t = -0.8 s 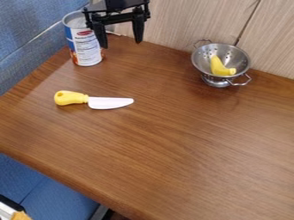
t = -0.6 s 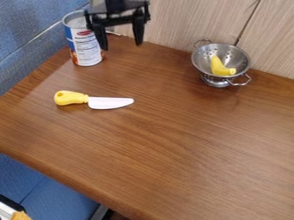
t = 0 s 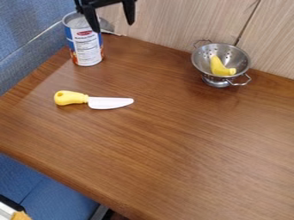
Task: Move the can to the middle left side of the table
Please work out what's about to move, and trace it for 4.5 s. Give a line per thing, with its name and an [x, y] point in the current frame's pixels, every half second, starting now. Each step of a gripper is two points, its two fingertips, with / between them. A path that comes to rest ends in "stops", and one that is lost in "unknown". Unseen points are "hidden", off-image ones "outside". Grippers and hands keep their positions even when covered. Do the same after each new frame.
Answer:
blue and white tin can: [84, 39] [84, 39] [84, 39] [84, 39] [84, 39] [84, 40] [85, 49] [93, 58] [97, 67] [100, 73]
black robot gripper: [97, 32]/[131, 25] outside outside outside [56, 19]/[83, 14] [57, 36]/[86, 31] [62, 45]/[92, 41] [71, 56]/[103, 54] [74, 62]/[108, 60] [77, 64]/[113, 61]

